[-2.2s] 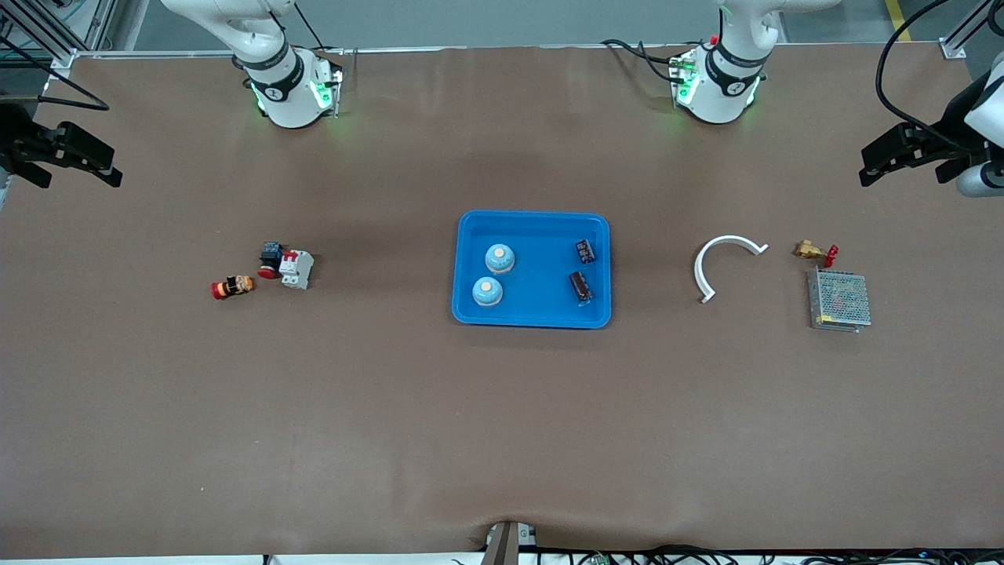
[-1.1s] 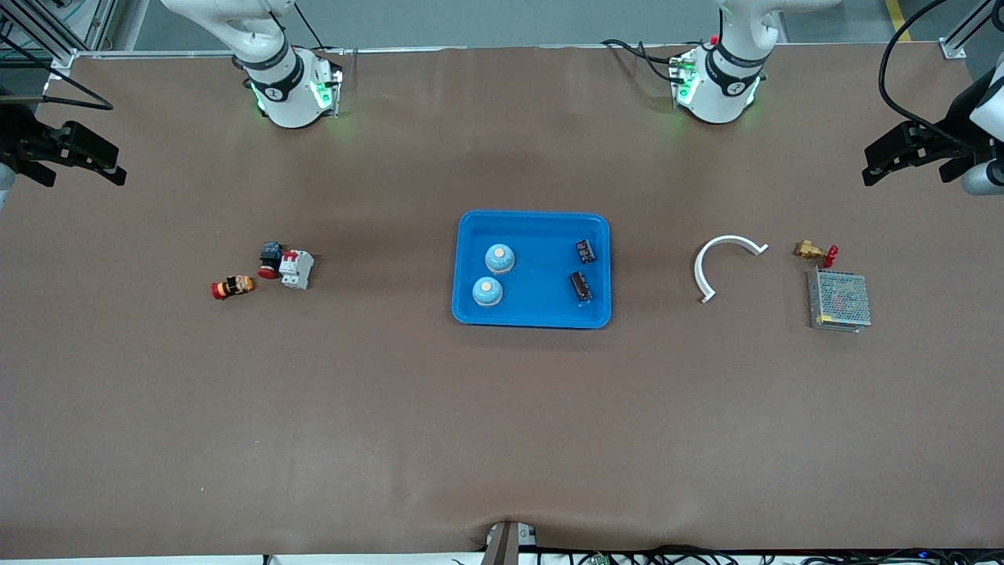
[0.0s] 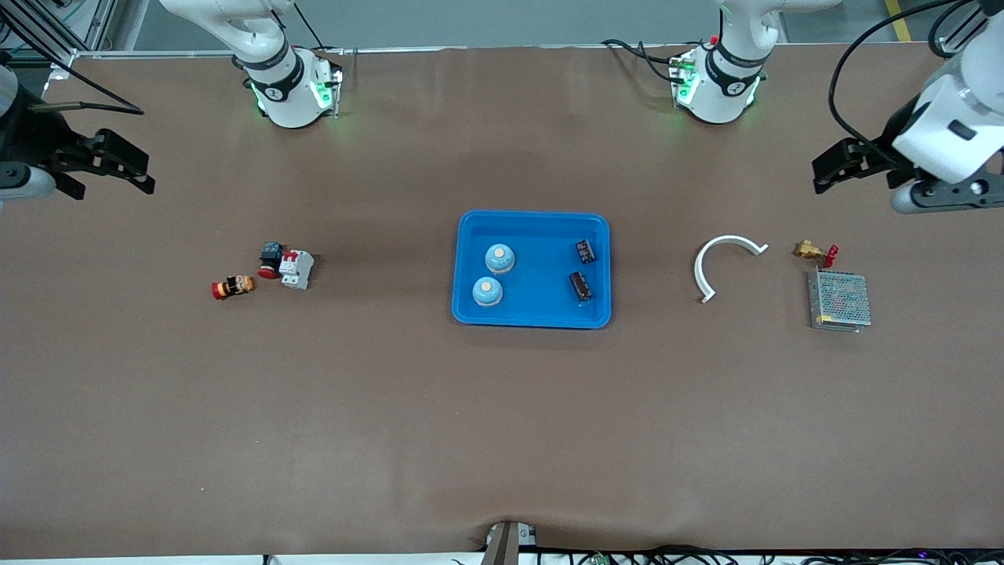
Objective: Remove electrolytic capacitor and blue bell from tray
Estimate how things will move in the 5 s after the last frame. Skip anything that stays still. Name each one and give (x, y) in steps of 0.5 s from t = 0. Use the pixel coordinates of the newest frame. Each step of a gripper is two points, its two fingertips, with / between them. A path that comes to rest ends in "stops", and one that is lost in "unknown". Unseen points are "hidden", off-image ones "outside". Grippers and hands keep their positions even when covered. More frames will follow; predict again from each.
robot's left gripper: (819, 188)/(887, 183) (759, 196)/(823, 194) (679, 207)/(736, 201) (629, 223)/(678, 213) (578, 228)/(620, 215) (564, 238)/(593, 225) (566, 244)/(592, 235) (567, 249)/(591, 241) (569, 249)/(593, 242) stops
robot's right gripper: (88, 194)/(152, 189) (151, 209)/(210, 205) (213, 216)/(271, 216) (268, 231)/(323, 231) (306, 242)/(358, 242) (343, 258)/(392, 259) (395, 260)/(441, 261) (419, 261)/(464, 262) stops

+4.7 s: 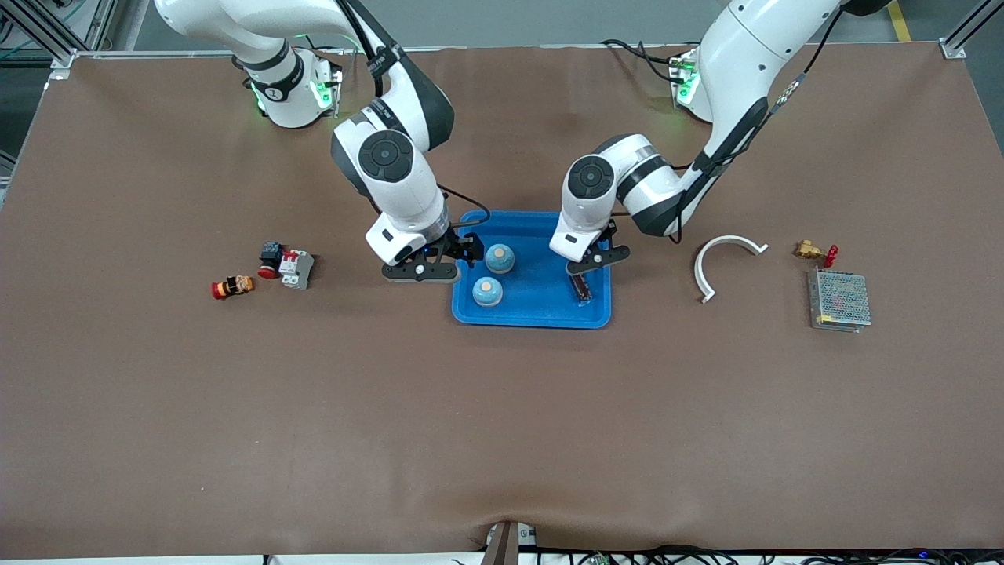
short black capacitor: hidden hidden hidden hidden (704, 295) (724, 295) (751, 294) (778, 294) (776, 292) (770, 293) hidden
robot's left gripper: (575, 250)/(589, 245) (577, 253)/(591, 248) (586, 260)/(600, 254) (615, 276)/(631, 269) (697, 296)/(714, 291) (739, 293)/(756, 289) (776, 298)/(792, 295) (782, 295)/(797, 293) (776, 288)/(791, 286) (766, 289)/(781, 288) (766, 297)/(806, 294)
robot's right gripper: (426, 263)/(470, 263) (427, 263)/(471, 263) (435, 258)/(479, 258) (453, 248)/(496, 249) (466, 253)/(507, 254) (470, 255)/(511, 256) (475, 255)/(515, 256) (480, 252)/(519, 252) (481, 257)/(520, 257) stops

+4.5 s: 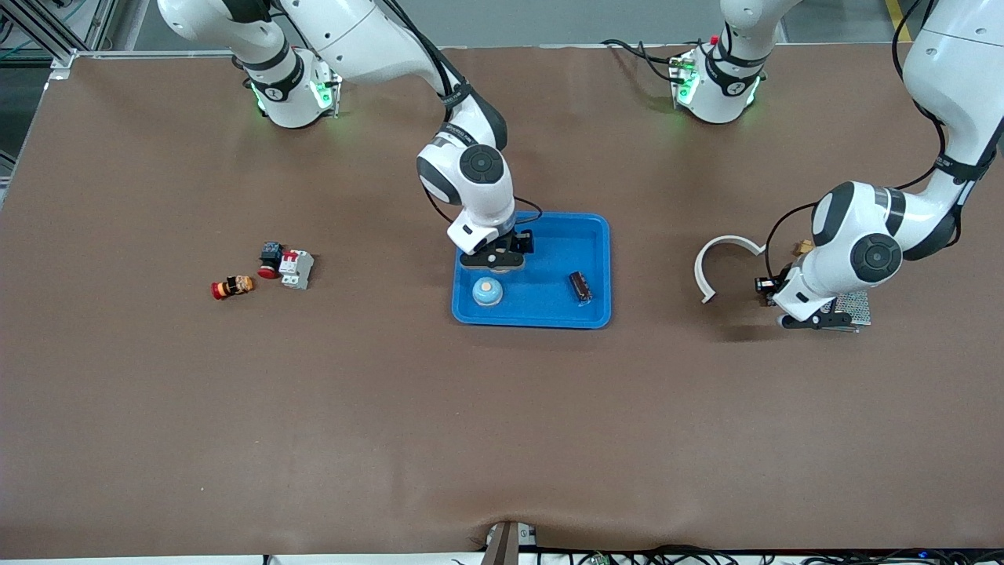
light blue bell: (499, 257) (499, 257) (499, 257) (493, 260) (450, 275) (406, 291) (338, 315) (279, 333) (257, 344) (243, 352) (241, 359)
robot's left gripper: (766, 289)/(781, 288) (766, 298)/(806, 294) (759, 309)/(806, 301) (689, 306)/(736, 293) (630, 297)/(672, 279) (576, 290)/(611, 272) (568, 288)/(594, 273) (571, 288)/(593, 275) (571, 285)/(588, 275) (574, 287)/(587, 280) (606, 294)/(620, 287)
robot's right gripper: (483, 256)/(520, 256) (487, 258)/(516, 258) (488, 258)/(516, 258) (489, 260)/(517, 260) (467, 253)/(498, 253) (408, 276)/(441, 274) (306, 324)/(339, 314) (259, 336)/(291, 323) (236, 349)/(266, 333) (222, 358)/(250, 340) (223, 367)/(249, 349)

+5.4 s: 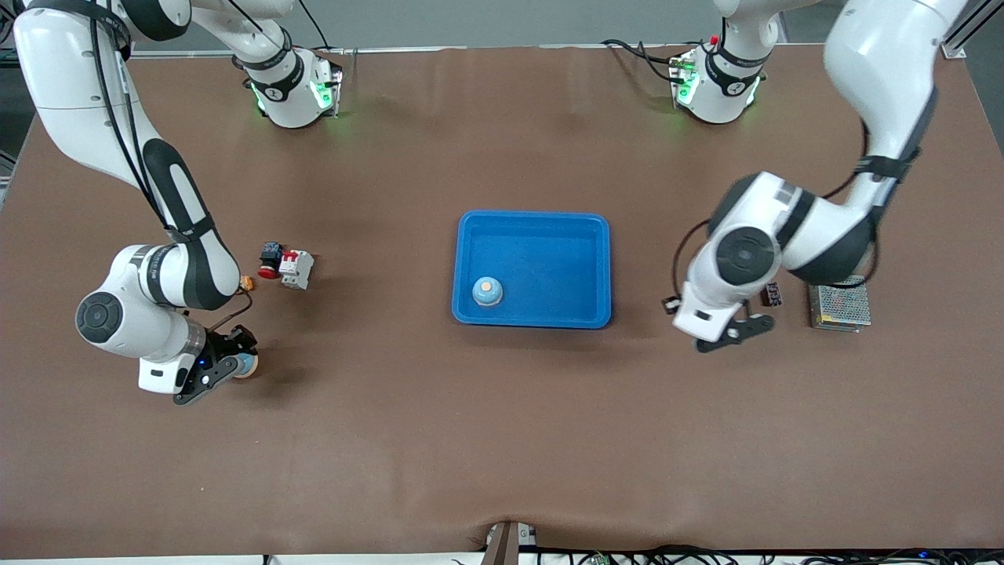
long dark brown capacitor: (671, 306) (739, 306) stops
robot's left gripper: (686, 305)/(702, 299) (747, 303)/(762, 298) (730, 300)/(745, 296) (729, 316)/(768, 306) (762, 319)/(815, 304) (782, 307)/(840, 290) (809, 294)/(871, 283) (855, 243)/(923, 235) (853, 201)/(920, 192) (856, 198)/(923, 189) (861, 197)/(928, 187)
robot's right gripper: (226, 370)/(252, 352) (227, 371)/(253, 353) (229, 372)/(255, 354) (219, 379)/(255, 354) (206, 381)/(244, 356) (208, 373)/(250, 355) (245, 361)/(291, 353) (309, 336)/(357, 337) (373, 313)/(420, 320) (412, 304)/(458, 311) (440, 299)/(484, 305)

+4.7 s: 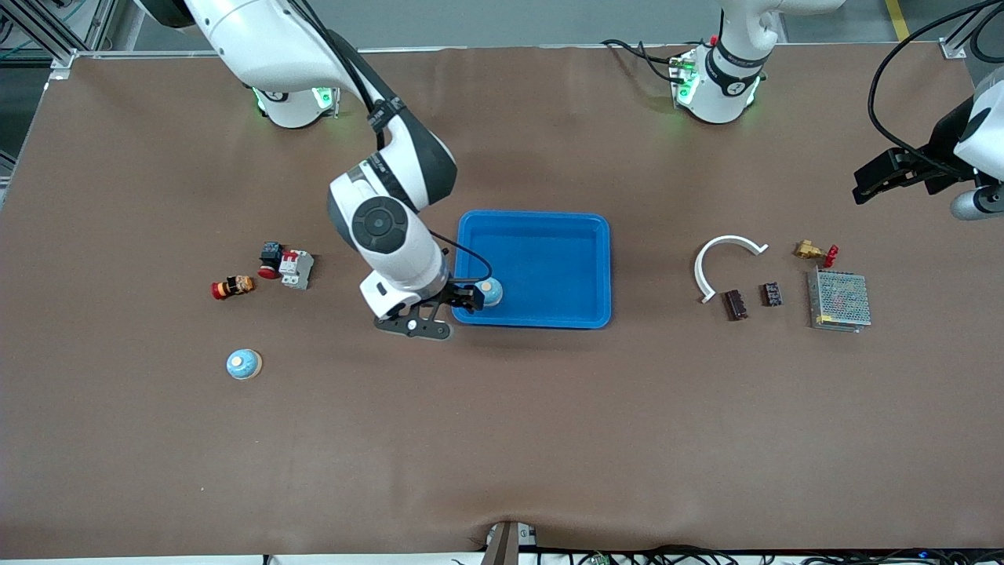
robot's right gripper: (426, 302)/(470, 308) (445, 297)/(488, 302) (459, 293)/(502, 298) (463, 292)/(505, 294) (466, 291)/(507, 293) (467, 294)/(507, 296) (466, 296)/(506, 297) (468, 294)/(508, 295) (467, 295)/(507, 296) stops

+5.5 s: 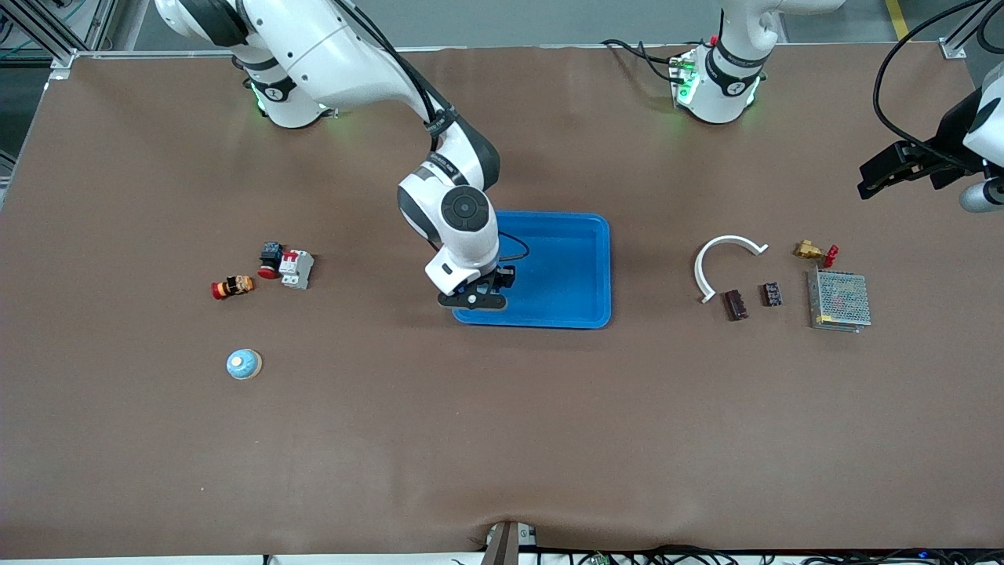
light blue bell: (485, 287) (463, 293) (392, 324) (324, 348) (279, 364) (274, 379) (274, 386) stops
robot's right gripper: (468, 287)/(496, 288) (438, 292)/(467, 292) (376, 324)/(407, 320) (314, 353)/(345, 344) (257, 369)/(287, 355) (262, 389)/(290, 374) (260, 394)/(287, 379) (265, 394)/(291, 379) (267, 395)/(293, 380) (269, 395)/(295, 381) (260, 400)/(298, 378)

